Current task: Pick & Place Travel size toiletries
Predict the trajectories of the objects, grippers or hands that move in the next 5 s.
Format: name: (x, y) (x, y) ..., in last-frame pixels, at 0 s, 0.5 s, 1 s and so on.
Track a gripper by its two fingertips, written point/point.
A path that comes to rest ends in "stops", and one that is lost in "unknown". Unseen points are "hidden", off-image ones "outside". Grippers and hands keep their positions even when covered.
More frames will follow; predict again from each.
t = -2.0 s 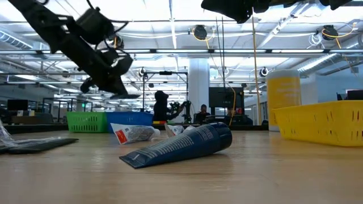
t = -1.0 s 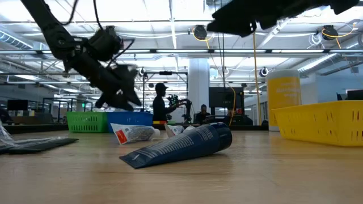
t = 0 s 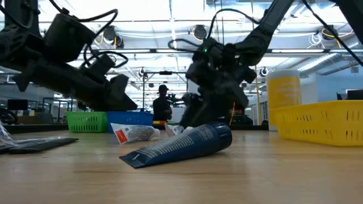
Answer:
white and red toothpaste tube: (175, 131) (168, 132) stops
small white tube: (194, 132) (194, 132) (200, 132) (206, 132) (212, 132) (234, 97) (309, 61) hidden hidden hidden hidden
robot's left gripper: (130, 108)/(137, 107) (131, 113)/(139, 113) (130, 115)/(138, 115) (130, 116)/(138, 115) stops
robot's right gripper: (191, 123)/(182, 123) (197, 135)/(193, 135) (195, 114)/(195, 114) (202, 118)/(195, 120) (207, 139)/(200, 137) (189, 100)/(189, 100) (279, 78)/(284, 81) (303, 117)/(313, 119) (276, 86)/(288, 92) (199, 58)/(202, 68) (171, 116)/(182, 121)

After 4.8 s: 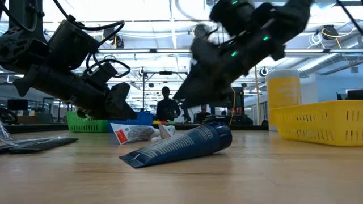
white and red toothpaste tube: (164, 133) (170, 133) (171, 133) (193, 114) (216, 94) hidden hidden hidden hidden hidden hidden
robot's right gripper: (176, 99)/(183, 106) (172, 131)/(181, 135) (161, 114)/(169, 122) (165, 140)/(172, 141) (198, 104)/(199, 104) (328, 65)/(329, 65) (334, 108)/(336, 108) (315, 91)/(325, 94) (215, 25)/(215, 35) (207, 72)/(192, 91) (227, 139)/(196, 136)

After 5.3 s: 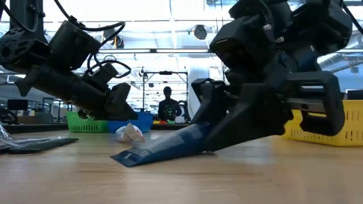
dark blue tube: (173, 144) (226, 55) hidden hidden hidden hidden hidden hidden hidden hidden hidden
white and red toothpaste tube: (130, 134) (130, 134) (130, 134) (130, 134) (130, 134) (130, 134) (130, 134) (134, 134) (153, 133) (150, 133) (146, 134)
robot's right gripper: (204, 144)/(189, 137) (237, 49)/(233, 58) outside outside outside (235, 26)/(239, 41) (139, 82)/(145, 89) (130, 135)/(142, 133) (136, 118)/(146, 116) (153, 135)/(168, 132) (160, 135)/(163, 134)

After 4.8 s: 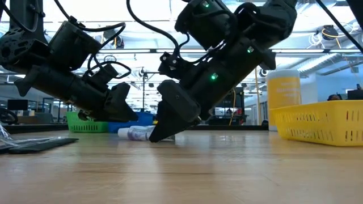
black comb in clear wrapper: (23, 143) (23, 143) (23, 143) (23, 143) (23, 143) (23, 143) (23, 143) (23, 143) (43, 146) (130, 141) (143, 139)
black comb: (45, 146) (45, 146) (45, 146) (45, 146) (45, 146) (45, 146) (45, 146) (45, 146) (74, 146) (158, 143) (186, 139)
robot's left gripper: (130, 120)/(138, 118) (130, 120)/(138, 118) (130, 120)/(138, 118) (130, 120)/(138, 118) (130, 120)/(138, 118) (135, 117)/(141, 115) (102, 63)/(98, 62) (35, 113)/(3, 113) (69, 139)/(18, 149) (123, 145)/(111, 151) (136, 143)/(137, 144)
robot's right gripper: (160, 139)/(167, 136) (183, 105)/(183, 105) (333, 51)/(333, 52) (348, 102)/(349, 102) (336, 96)/(342, 99) (237, 5)/(236, 16) (180, 64)/(179, 68) (153, 109)/(154, 110) (153, 109)/(153, 109) (165, 114)/(164, 114) (178, 96)/(177, 97)

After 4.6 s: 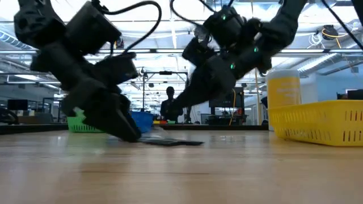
black comb in clear wrapper: (151, 140) (141, 139) (140, 139) (141, 139) (133, 138) (130, 138) (135, 120) (138, 95) (133, 101) hidden hidden
black comb: (177, 142) (188, 138) stops
robot's left gripper: (128, 149)/(120, 154) (138, 137)/(138, 137) (134, 135)/(116, 141) (126, 155)/(113, 157) (130, 140)/(123, 140) (130, 136)/(129, 136) (133, 129)/(133, 129) (138, 91)/(138, 91) (133, 96)/(133, 96) (129, 109)/(133, 108) (158, 74)/(158, 70)
robot's right gripper: (171, 108)/(170, 109) (179, 97)/(178, 98) (181, 98)/(180, 99) (181, 96)/(180, 97) (183, 99)/(182, 100) (183, 99)/(182, 100) (183, 99)/(182, 101) (183, 100)/(182, 101) (183, 99)/(182, 101) (183, 99)/(182, 101) (194, 114)/(191, 114)

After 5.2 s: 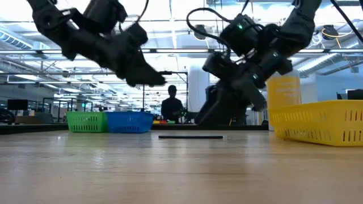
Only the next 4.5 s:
black comb: (191, 137) (189, 137) (187, 136) (186, 136) (187, 136) (187, 136) (192, 134) (196, 132) (199, 129) (186, 115)
robot's left gripper: (165, 82)/(165, 79) (173, 126)/(174, 126) (172, 135)/(172, 134) (181, 103)/(181, 103) (176, 90)/(173, 93) (174, 123)/(173, 128) (163, 120)/(161, 121) (163, 144)/(163, 144) (170, 148)/(170, 148) (167, 86)/(165, 85)
robot's right gripper: (200, 122)/(196, 120) (206, 122)/(203, 120) (204, 138)/(201, 135) (209, 147)/(208, 146) (199, 135)/(199, 135) (194, 114)/(194, 115) (217, 116)/(221, 123) (211, 120)/(218, 135) (211, 123)/(214, 131) (196, 106)/(196, 107)

